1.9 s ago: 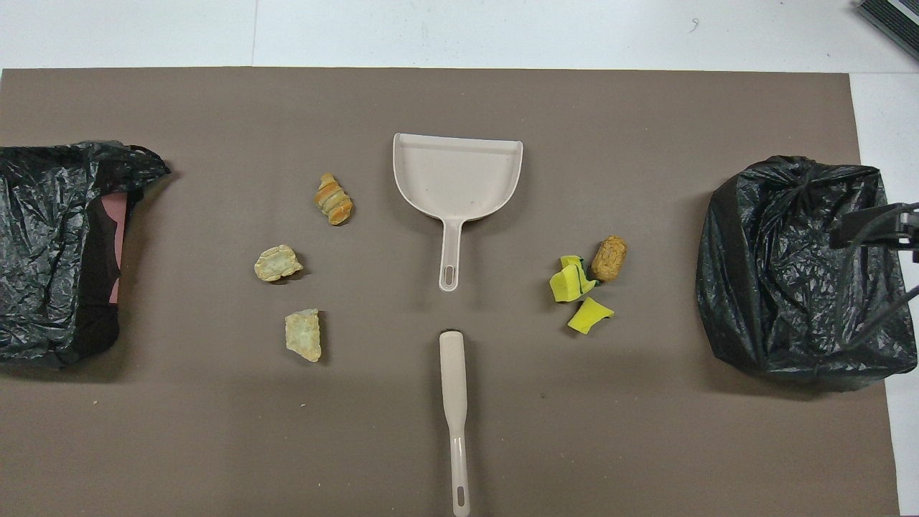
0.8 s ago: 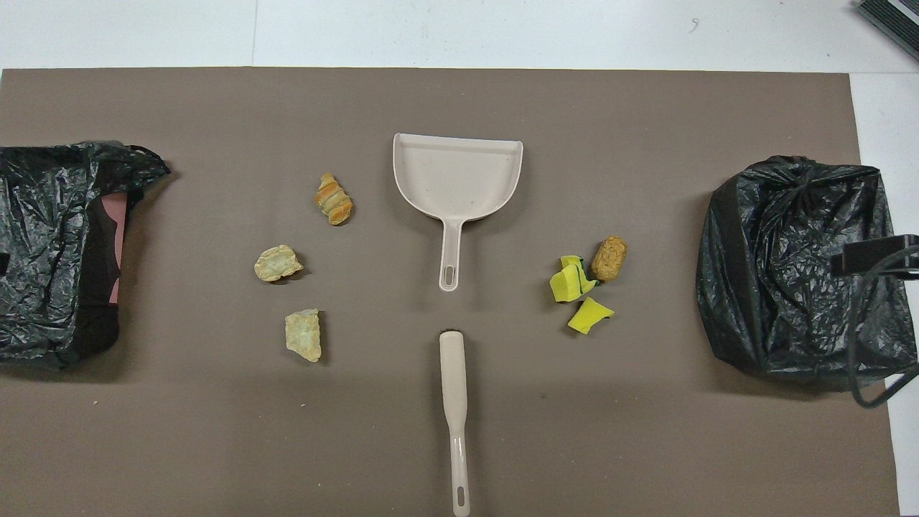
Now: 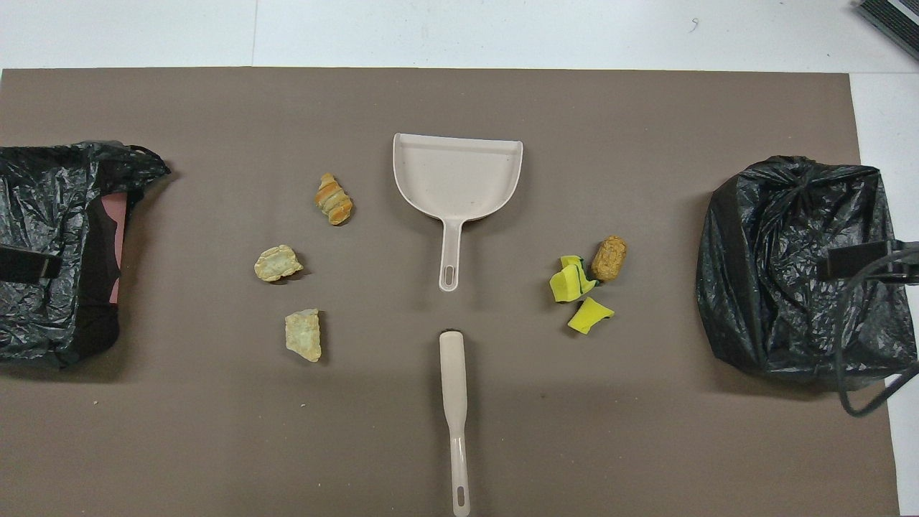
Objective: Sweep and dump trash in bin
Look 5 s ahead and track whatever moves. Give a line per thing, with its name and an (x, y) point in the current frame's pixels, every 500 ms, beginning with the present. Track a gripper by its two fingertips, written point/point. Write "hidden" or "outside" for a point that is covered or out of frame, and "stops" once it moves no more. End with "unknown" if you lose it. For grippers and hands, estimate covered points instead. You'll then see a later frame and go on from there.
beige hand brush: (455, 419) (455, 419) (455, 419) (455, 419) (455, 419) (455, 419) (452, 420) (448, 422) (400, 371) (351, 302) (310, 238)
robot's left gripper: (79, 270)/outside (232, 308)/(158, 289) (358, 359)/(290, 347) (425, 399)/(362, 389) (475, 420)/(420, 412) (475, 440)/(428, 436) (468, 446)/(436, 444) (455, 448)/(440, 448) (396, 387)/(381, 383) (323, 287)/(308, 281) (288, 243)/(274, 235)
robot's right gripper: (911, 273)/(826, 269) (909, 273)/(825, 270) (904, 273)/(820, 270) (904, 273)/(819, 270) (904, 273)/(819, 271) (903, 274)/(819, 271) (904, 283)/(820, 280) (908, 287)/(824, 283) (857, 278)/(776, 279) (654, 248)/(587, 245) (525, 263)/(468, 257)

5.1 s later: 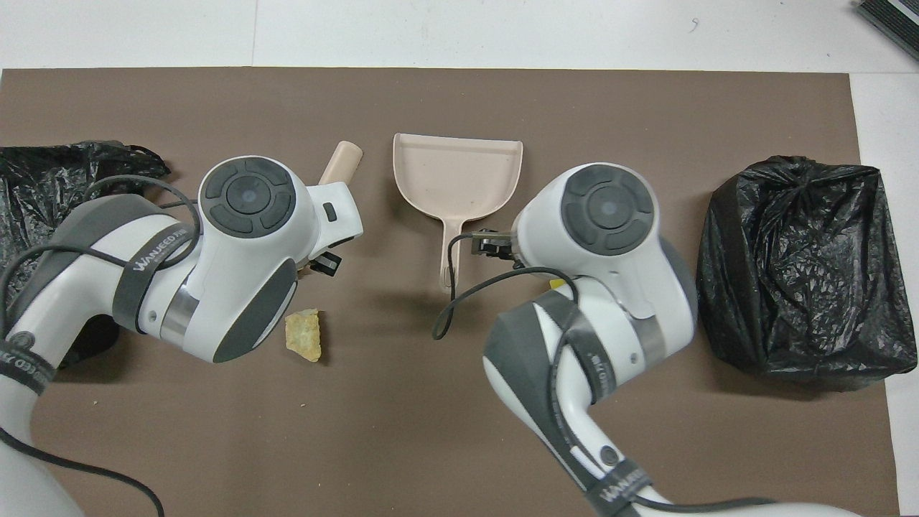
beige dustpan: (457, 192) (457, 192) (457, 192) (457, 190) (449, 192) (450, 206) (492, 279) (482, 306) (473, 300) stops
beige hand brush: (303, 227) (267, 192) (264, 187) (271, 204) (296, 256) (298, 286) (212, 299) (187, 337) (228, 335) (321, 349) (394, 345)
small striped croissant: hidden (335, 200) (335, 200) (342, 217) (375, 265) (396, 292) (395, 294) (395, 294) (395, 294) (407, 293) (454, 290)
pale oval bread piece: hidden (277, 263) (277, 263) (277, 263) hidden hidden (277, 263) (277, 263) (277, 263) (336, 254) (345, 251)
pale squarish bread piece: (303, 335) (303, 335) (303, 335) (303, 335) (303, 335) (303, 335) (303, 335) (303, 335) (303, 335) (330, 340) hidden
robot's left gripper: (276, 238)/(262, 230) (255, 209)/(243, 199) (259, 204)/(248, 194) (260, 228)/(254, 216) (284, 278)/(280, 264) (267, 297)/(262, 282) (196, 320)/(183, 311) (204, 364)/(187, 364) (275, 362)/(260, 362) (362, 373)/(348, 371) (414, 375)/(400, 372)
robot's right gripper: (515, 265)/(459, 261) (486, 266)/(432, 263) (476, 265)/(425, 264) (465, 261)/(446, 260) (472, 253)/(454, 260) (542, 280)/(527, 293) (589, 291)/(583, 310) (568, 300)/(567, 319) (559, 293)/(558, 311) stops

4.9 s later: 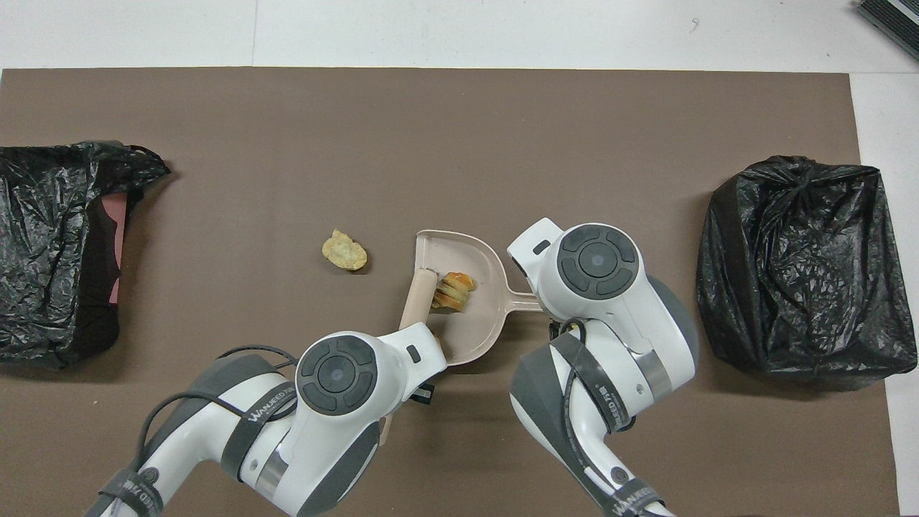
beige dustpan: (471, 299) (471, 299) (471, 299) (471, 299) (471, 299) (471, 299) (494, 282) (540, 262) (614, 255) (838, 277) (884, 276)
beige hand brush: (401, 358) (379, 314) (324, 280) (320, 296) (381, 335) (399, 333) (385, 345) (398, 384) (424, 420) (448, 471) (448, 471)
small striped croissant: (454, 290) (456, 289) (457, 289) (457, 289) (470, 293) (485, 296) (506, 280) (551, 263) (624, 260) (844, 281) (888, 278)
pale oval bread piece: (345, 251) (345, 251) (345, 251) (372, 263) (423, 284) (446, 290) (462, 267) (507, 245) (579, 237) (799, 259) (841, 267)
pale squarish bread piece: hidden hidden (414, 332) (411, 328) (430, 333) (455, 339) (472, 322) (512, 305) (580, 303) (799, 328) (851, 328)
robot's left gripper: (405, 381)/(391, 377) (401, 337)/(385, 335) (302, 294)/(287, 292) (317, 317)/(303, 314) (422, 374)/(407, 373) (411, 341)/(396, 341) (387, 365)/(371, 367) (416, 423)/(401, 426) (462, 492)/(447, 493) (463, 506)/(448, 507) (471, 444)/(421, 450)
robot's right gripper: (559, 293)/(557, 311) (559, 293)/(557, 311) (559, 293)/(557, 312) (559, 293)/(557, 311) (559, 294)/(558, 312) (559, 294)/(558, 313) (566, 288)/(564, 307) (649, 270)/(644, 291) (822, 273)/(818, 296) outside outside

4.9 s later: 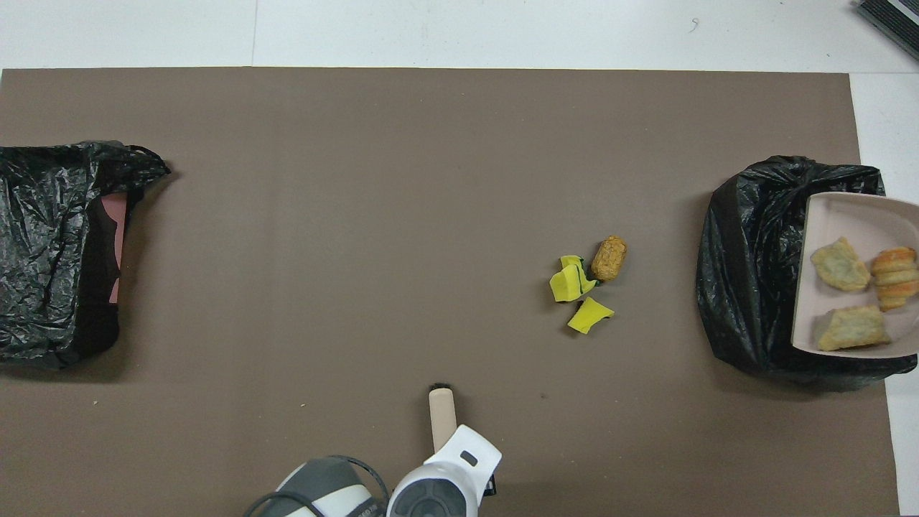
beige dustpan: (883, 276) (889, 274) (895, 273) (864, 274) (748, 252) (609, 223) (505, 199) (436, 190) stops
small striped croissant: (895, 277) (843, 287) (791, 297) (784, 299) hidden hidden (784, 299) stops
pale oval bread piece: (841, 266) (837, 272) (833, 279) (829, 280) hidden hidden (829, 280) stops
pale squarish bread piece: (853, 329) (841, 325) (829, 321) (820, 320) hidden hidden (820, 320) stops
robot's left gripper: (471, 458)/(426, 464) (411, 340)/(352, 338) (277, 242)/(203, 232) (129, 231)/(32, 217) (69, 225)/outside (38, 255)/outside (38, 267)/outside (33, 302)/outside (8, 288)/outside (12, 276)/outside (22, 275)/outside
robot's right gripper: outside outside outside outside (903, 258)/(897, 286) (698, 283)/(683, 302) (542, 279)/(523, 287) (445, 267)/(426, 268) (447, 262)/(429, 262) (457, 268)/(417, 269) (477, 334)/(416, 338)

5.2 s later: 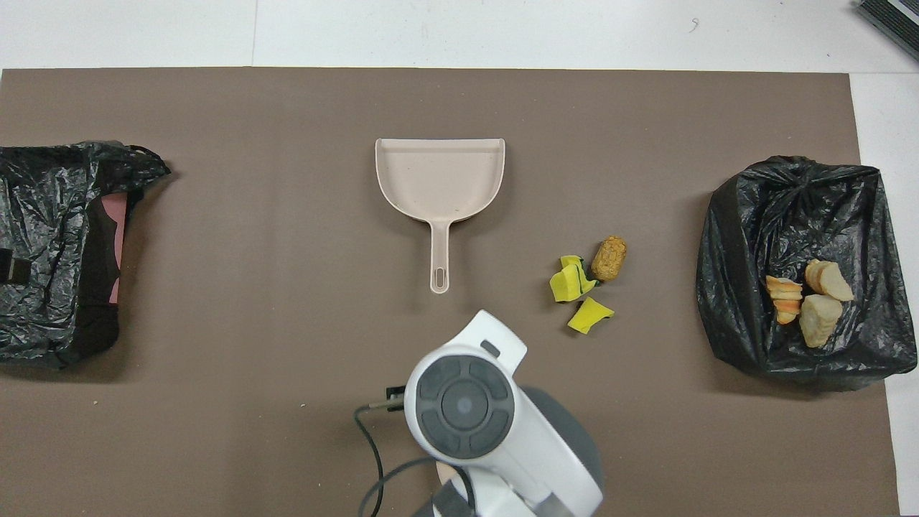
beige dustpan: (439, 195) (439, 195) (439, 195) (439, 195) (439, 195) (434, 195) (432, 204) (424, 249) (427, 274) (428, 288) (427, 295)
beige hand brush: (448, 471) (448, 471) (448, 471) (448, 471) (447, 468) (491, 433) (552, 404) (650, 357) (686, 335) (657, 338) (595, 348)
yellow sponge scrap: (577, 271) (577, 271) (577, 271) (577, 271) (577, 271) (577, 271) (577, 271) (577, 271) (577, 271) (576, 271) (536, 268)
yellow sponge scrap: (564, 284) (564, 284) (564, 284) (564, 284) (564, 284) (564, 284) (564, 284) (564, 284) (564, 284) (563, 285) (526, 300)
yellow sponge scrap: (589, 314) (589, 314) (589, 314) (589, 314) (589, 314) (589, 314) (589, 314) (589, 314) (589, 314) (587, 315) (549, 337)
robot's left gripper: (27, 268)/outside (217, 219)/(137, 208) (393, 226)/(331, 221) (446, 239)/(391, 238) (458, 248)/(410, 249) (443, 246)/(426, 247) (415, 265)/(399, 258) (376, 295)/(364, 281) (370, 313)/(362, 298) (367, 321)/(360, 305) (363, 330)/(358, 313)
robot's right gripper: (477, 384)/(415, 390) (490, 495)/(431, 507) (486, 509)/outside outside outside (500, 494)/(483, 496) (585, 449)/(568, 450) (671, 405)/(654, 409) (717, 378)/(701, 383) (680, 380)/(665, 385) (584, 398)/(570, 403)

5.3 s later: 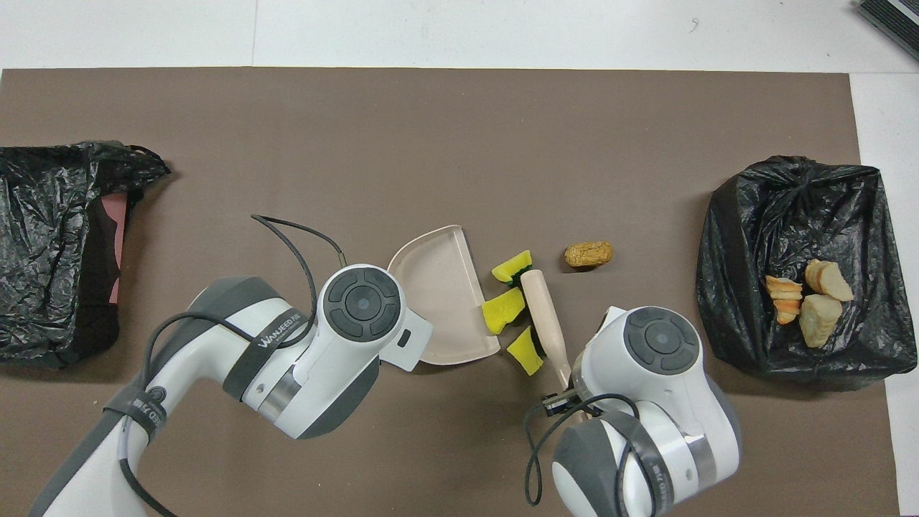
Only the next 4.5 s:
beige dustpan: (427, 300) (426, 302) (425, 302) (423, 301) (421, 300) (412, 298) (377, 289) (247, 277) (91, 257) hidden
beige hand brush: (557, 355) (556, 326) (620, 288) (604, 296) (527, 327) (497, 341) (519, 353) (480, 413) (461, 431) (457, 432)
brown nugget: (587, 254) (587, 254) (591, 251) (554, 255) (471, 269) (428, 267) (396, 259) (275, 244) (102, 222) hidden
yellow sponge scrap: (511, 266) (473, 276) (480, 286) (475, 289) (449, 294) (403, 295) (366, 285) (236, 272) hidden hidden
yellow sponge scrap: (503, 309) (465, 326) (465, 326) (464, 325) (451, 328) (420, 332) (381, 321) (247, 313) (83, 302) hidden
yellow sponge scrap: (526, 350) (497, 344) (498, 332) (498, 331) (484, 332) (449, 333) (416, 326) (286, 323) (116, 306) hidden
robot's left gripper: (361, 330)/(357, 313) (360, 328)/(355, 311) (360, 328)/(356, 310) (360, 327)/(355, 310) (357, 326)/(353, 308) (345, 320)/(341, 303) (305, 304)/(302, 287) (147, 283)/(149, 263) outside outside
robot's right gripper: (536, 403)/(522, 408) (578, 381)/(562, 386) (659, 320)/(644, 326) (643, 331)/(629, 336) (533, 376)/(520, 381) (520, 384)/(505, 389) (543, 410)/(526, 412) (488, 480)/(471, 481) (471, 481)/(455, 482) (480, 474)/(430, 476)

